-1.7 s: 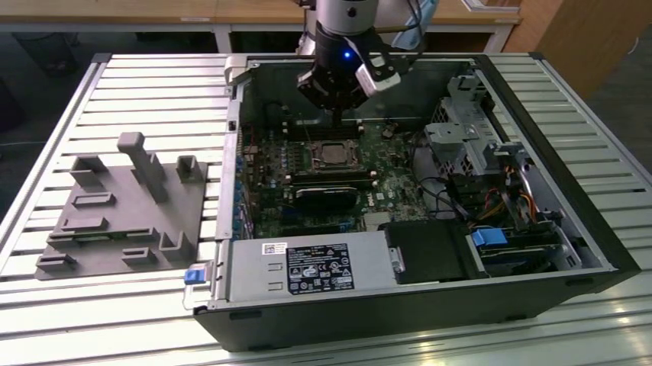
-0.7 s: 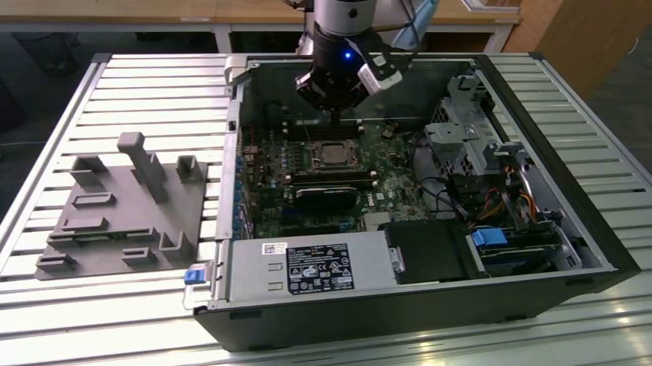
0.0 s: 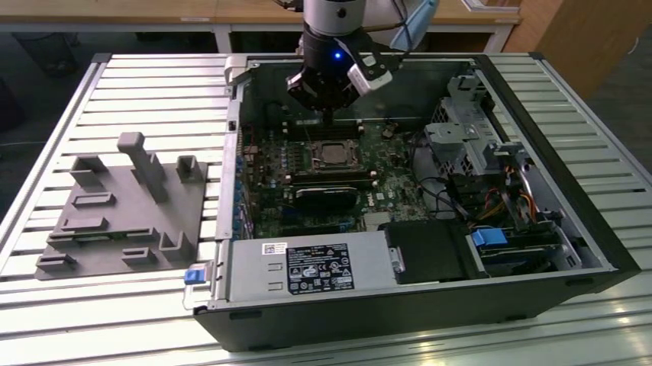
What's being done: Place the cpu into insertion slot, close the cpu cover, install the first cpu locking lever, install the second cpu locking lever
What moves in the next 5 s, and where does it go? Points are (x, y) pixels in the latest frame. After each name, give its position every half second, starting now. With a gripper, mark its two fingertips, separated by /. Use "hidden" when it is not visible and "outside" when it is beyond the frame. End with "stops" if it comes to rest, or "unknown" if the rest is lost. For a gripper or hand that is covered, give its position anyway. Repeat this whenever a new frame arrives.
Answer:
gripper: (326, 133)/(325, 133) (324, 133)/(323, 133) (322, 133)/(321, 133) (318, 133)/(317, 133) (313, 134)/(312, 134) (308, 134)/(307, 134) (303, 134)/(302, 135) (300, 135)/(299, 135) stops

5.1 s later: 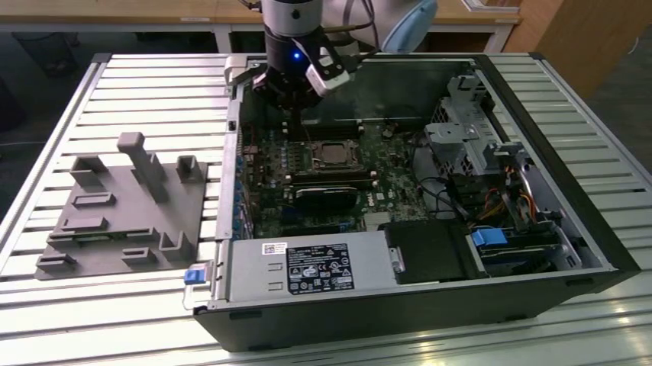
metal cpu locking lever: (307, 129) (307, 129) (307, 129) (307, 129) (308, 129) (309, 128) (311, 128) (312, 128) (314, 128) (322, 131) (328, 134)
gripper: (297, 132)/(296, 132) (297, 131)/(296, 131) (297, 130)/(296, 130) (299, 130)/(298, 130) (302, 130)/(301, 130) (305, 130)/(304, 130) (308, 129)/(307, 129) (310, 129)/(309, 129) (311, 129)/(310, 129) (314, 129)/(313, 129) (319, 129)/(318, 129)

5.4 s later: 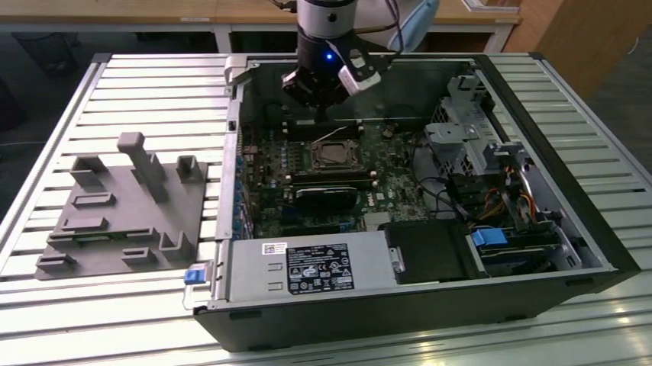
gripper: (321, 127)/(320, 127) (326, 130)/(325, 130) (327, 132)/(326, 132) (328, 133)/(327, 133) (330, 135)/(329, 135) (331, 135)/(331, 135) (333, 135)/(332, 135) (334, 135)/(333, 135) (336, 135)/(335, 135) stops

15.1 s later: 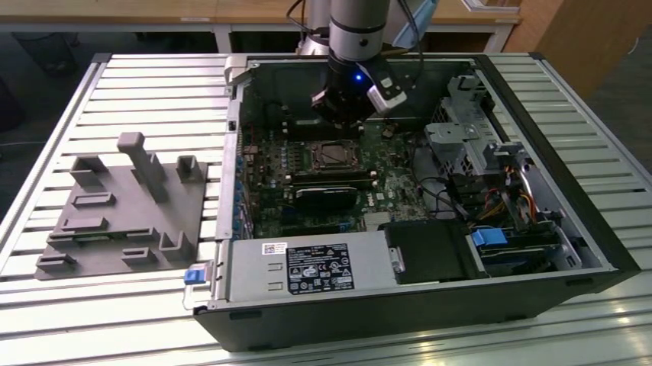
gripper: (344, 142)/(343, 142) (344, 143)/(343, 143) (344, 143)/(343, 143) (345, 145)/(344, 145) (345, 144)/(344, 144) (346, 140)/(345, 140) (346, 144)/(345, 144) (348, 151)/(347, 151) (348, 153)/(347, 153) stops

